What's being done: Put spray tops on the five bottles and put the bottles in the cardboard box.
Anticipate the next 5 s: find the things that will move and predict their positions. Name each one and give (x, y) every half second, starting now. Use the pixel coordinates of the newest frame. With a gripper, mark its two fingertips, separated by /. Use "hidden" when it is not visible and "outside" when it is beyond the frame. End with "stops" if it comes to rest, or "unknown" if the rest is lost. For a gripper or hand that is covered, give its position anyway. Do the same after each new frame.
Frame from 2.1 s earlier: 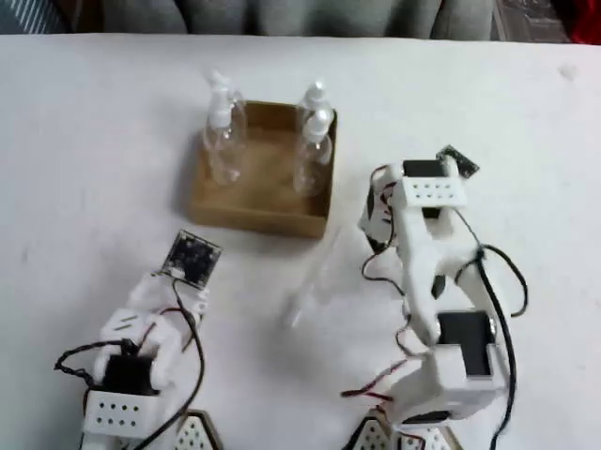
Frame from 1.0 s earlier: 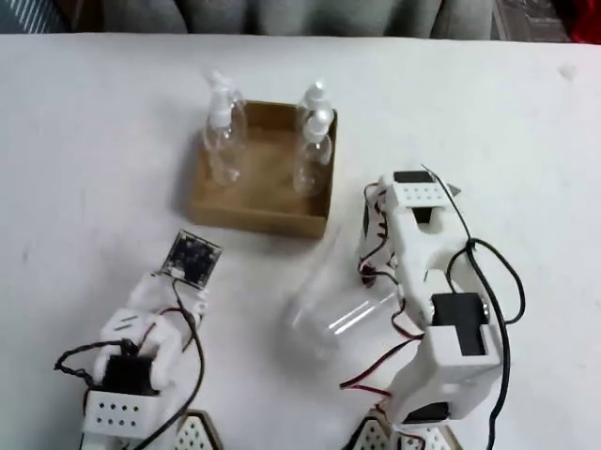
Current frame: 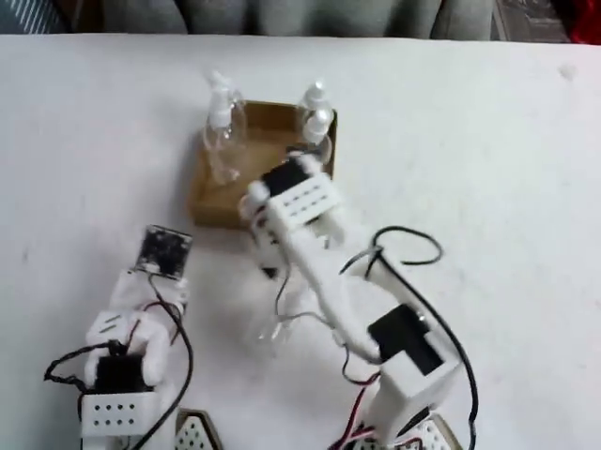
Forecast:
clear plastic bottle: (281, 304) (234, 303) stops
left gripper: (164, 275)/(176, 278) (154, 265)/(166, 266) stops
right gripper: (269, 277)/(306, 286) (219, 280)/(265, 281) (215, 279)/(276, 268) (217, 279)/(278, 258) (256, 293)/(300, 264) (303, 303)/(302, 263) (317, 323)/(294, 285) (312, 317)/(291, 298) (340, 300)/(326, 283) (377, 282)/(370, 261) (414, 263)/(414, 239)

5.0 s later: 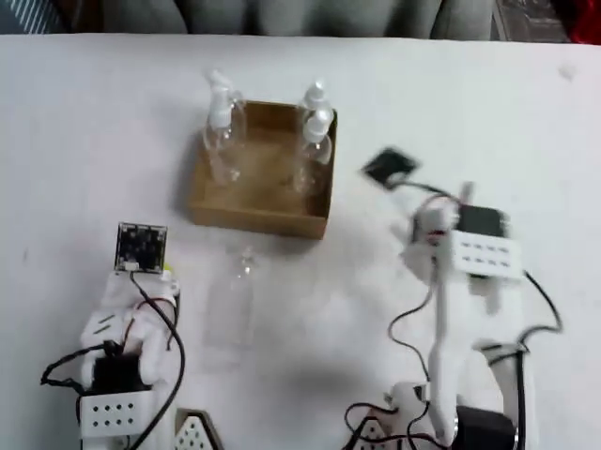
white spray top: hidden hidden hidden hidden hidden (475, 298) (467, 295) (456, 291) stops
left gripper: (154, 265)/(166, 266) (154, 265)/(166, 266) (154, 265)/(166, 266) (154, 265)/(166, 266) (154, 265)/(166, 266) (154, 265)/(166, 266) (155, 265)/(167, 266) (156, 265)/(168, 266) (191, 273)/(203, 277) (206, 275)/(228, 280) (219, 272)/(252, 284)
right gripper: (414, 263)/(414, 239) (466, 294)/(485, 285) (472, 302)/(494, 296) (475, 293)/(499, 290) (475, 285)/(499, 286) (468, 285)/(492, 290) (458, 282)/(482, 288) (447, 279)/(471, 285) stops

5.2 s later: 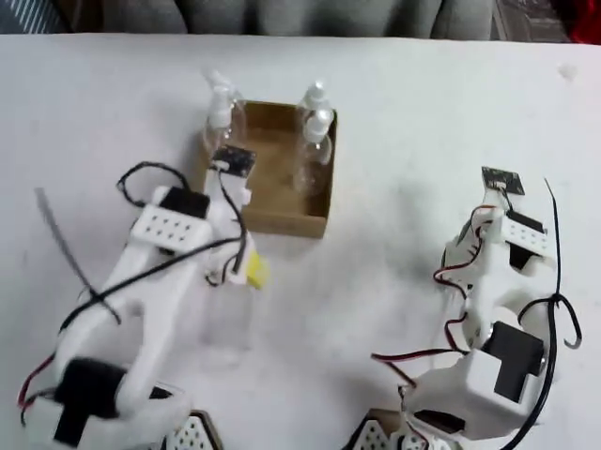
clear plastic bottle: (231, 302) (231, 302) (211, 294) (198, 295) (196, 306) (191, 311) (185, 309) (184, 286) (178, 262) (177, 241) (175, 219)
white spray top: (456, 291) (456, 291) (456, 291) (456, 291) (456, 291) (456, 291) (456, 291) (456, 291) (456, 291) (435, 228) (414, 165)
left gripper: (224, 271)/(261, 286) (217, 278)/(275, 296) (199, 271)/(243, 281) (185, 274)/(229, 283) (182, 290)/(233, 299) (175, 294)/(227, 310) (176, 292)/(218, 302) (174, 270)/(215, 277) (162, 235)/(211, 238) (159, 213)/(211, 217) (156, 191)/(211, 197)
right gripper: (447, 279)/(471, 285) (447, 279)/(471, 285) (447, 279)/(471, 285) (447, 279)/(471, 285) (447, 279)/(471, 285) (447, 279)/(471, 285) (447, 279)/(471, 285) (447, 279)/(471, 285) (447, 279)/(471, 285) (422, 218)/(450, 218) (397, 158)/(428, 151)

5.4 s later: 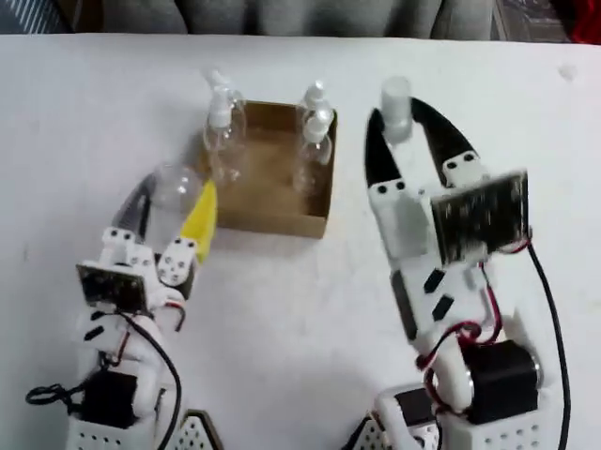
clear plastic bottle: (174, 202) (225, 217) (237, 230) (231, 226) stops
white spray top: (397, 114) (406, 112) (319, 88) (281, 106) (269, 112) (251, 122) (246, 139) (235, 174) (234, 183) stops
left gripper: (154, 173)/(211, 180) (206, 190)/(265, 202) (221, 203)/(276, 217) (215, 200)/(269, 212) stops
right gripper: (377, 109)/(411, 98) (377, 110)/(445, 102) (300, 78)/(351, 75) (261, 99)/(303, 89) (249, 105)/(289, 94) (232, 117)/(269, 104) (229, 135)/(261, 121) (217, 170)/(249, 153) (226, 169)/(259, 147) (264, 141)/(274, 136) (232, 124)/(243, 120)

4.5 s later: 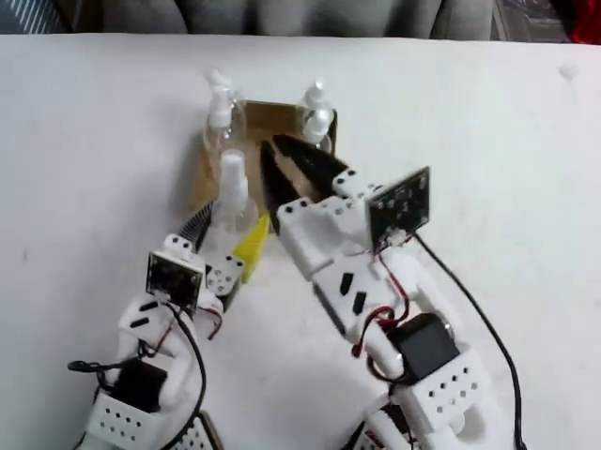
clear plastic bottle: (231, 226) (231, 226) (230, 226) (224, 224) (210, 220) (205, 217) (203, 215) (200, 212) (204, 218) (208, 221) (212, 237)
white spray top: (234, 183) (233, 183) (228, 185) (220, 182) (201, 174) (196, 170) (194, 165) (191, 160) (193, 169) (197, 169) (199, 187)
left gripper: (215, 200)/(269, 212) (215, 200)/(269, 212) (214, 200)/(268, 212) (206, 199)/(260, 207) (188, 196)/(245, 199) (181, 196)/(240, 197) (179, 195)/(238, 195) (177, 195)/(236, 193) (180, 202)/(239, 200) (185, 205)/(243, 202) (189, 219)/(247, 218)
right gripper: (264, 141)/(274, 136) (232, 124)/(243, 120) (228, 156)/(239, 150) (278, 178)/(288, 174) (270, 248)/(280, 242) (247, 277)/(256, 270) (227, 285)/(237, 278) (208, 293)/(218, 285) (216, 284)/(225, 275) (211, 286)/(224, 273) (211, 291)/(224, 278)

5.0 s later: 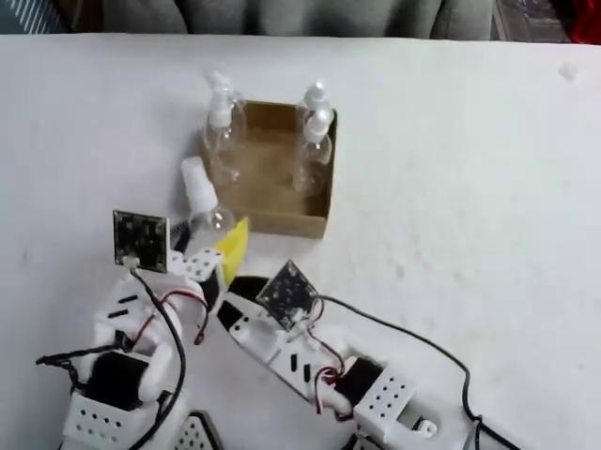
clear plastic bottle: (212, 237) (215, 240) (202, 219) (196, 189) (201, 180) (206, 171) (212, 172) (216, 176) (217, 176) (219, 179) (220, 181)
white spray top: (199, 187) (198, 196) (184, 183) (179, 149) (186, 141) (193, 133) (200, 133) (204, 136) (205, 137) (214, 144) (218, 146)
left gripper: (189, 219)/(247, 218) (191, 222)/(249, 220) (176, 202)/(236, 196) (172, 168)/(227, 166) (178, 162)/(230, 160) (185, 155)/(234, 153) (191, 156)/(236, 155) (195, 159)/(238, 157) (195, 159)/(239, 157) (197, 159)/(257, 162) (197, 159)/(276, 170)
right gripper: (211, 291)/(224, 278) (216, 289)/(228, 278) (235, 273)/(243, 268) (247, 262)/(254, 258) (249, 260)/(257, 256) stops

